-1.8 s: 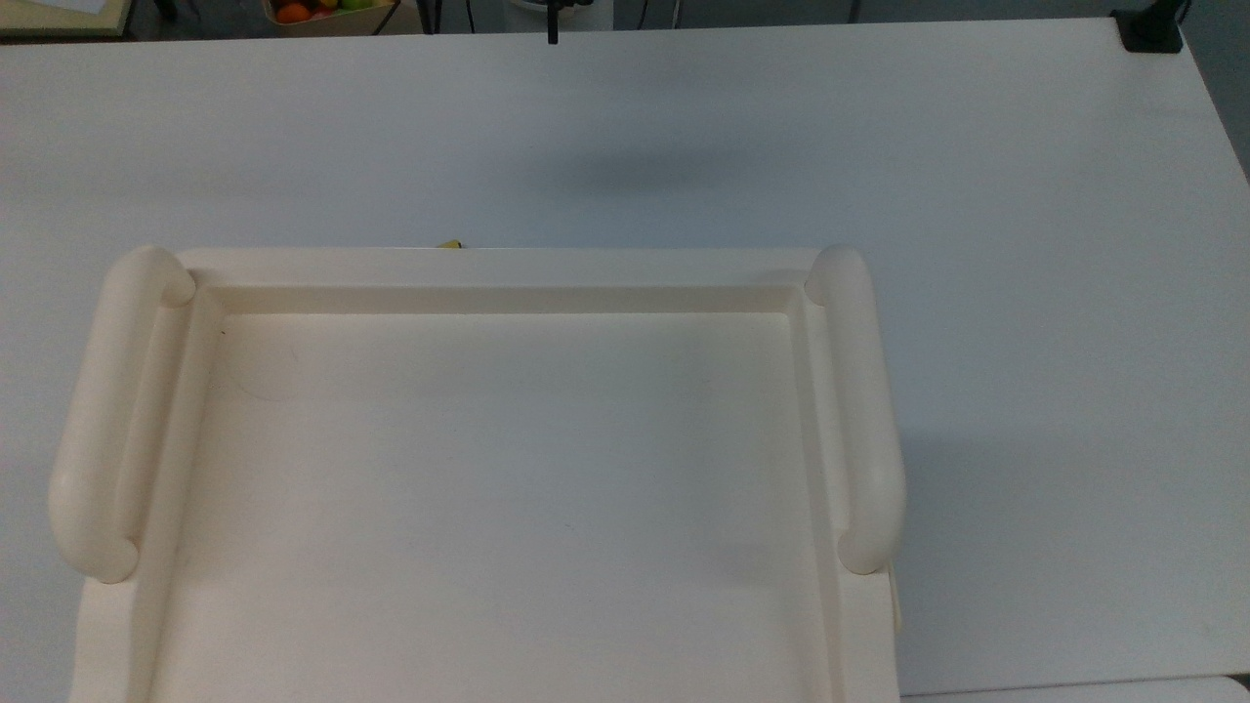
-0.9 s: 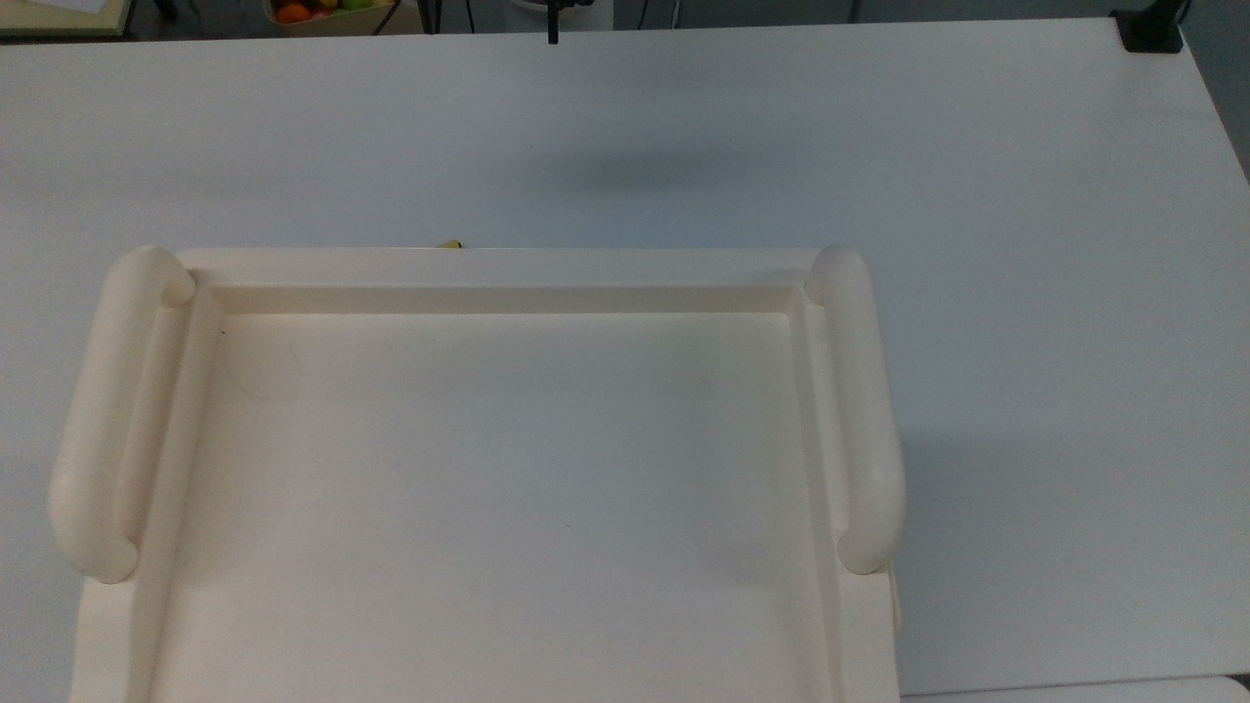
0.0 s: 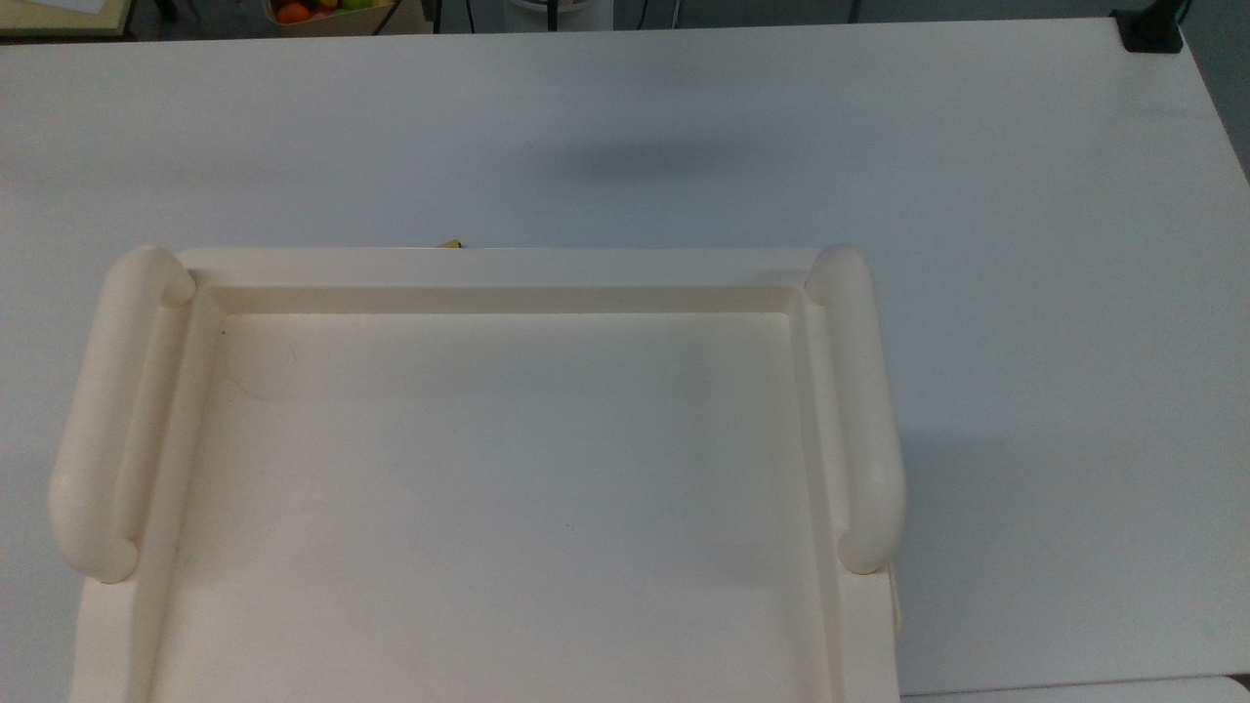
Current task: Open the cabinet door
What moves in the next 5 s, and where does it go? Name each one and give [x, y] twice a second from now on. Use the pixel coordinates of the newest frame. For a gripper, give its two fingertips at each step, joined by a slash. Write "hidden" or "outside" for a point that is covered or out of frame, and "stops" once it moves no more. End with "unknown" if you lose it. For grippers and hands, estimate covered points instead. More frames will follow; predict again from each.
gripper: [442, 21]/[553, 30] [438, 19]/[548, 30] [438, 17]/[555, 26] [435, 45]/[570, 51] [492, 124]/[632, 121] [576, 230]/[712, 220] [625, 306]/[738, 297] [655, 318]/[757, 310] [657, 334]/[752, 329] [670, 338]/[741, 335] [681, 340]/[725, 338]

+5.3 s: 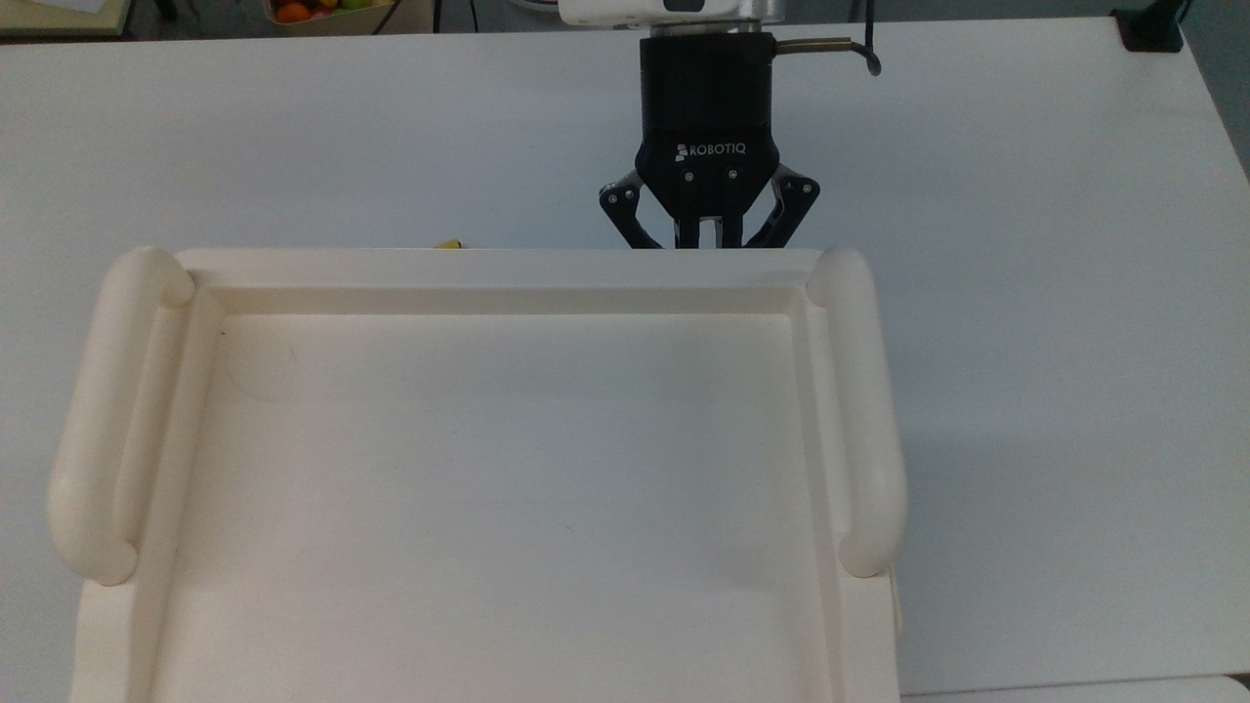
white cabinet door: hidden hidden [523, 314] [514, 286] [504, 270] [497, 258] [492, 249] [446, 224] [333, 172] [305, 172] [306, 173]
gripper: [698, 338]/[720, 337] [695, 320]/[716, 320] [676, 261]/[709, 262] [624, 176]/[743, 181] [620, 96]/[754, 99] [621, 43]/[770, 40] [637, 146]/[784, 139] [594, 174]/[730, 173] [473, 125]/[600, 134] [431, 127]/[555, 138] [377, 130]/[494, 140]

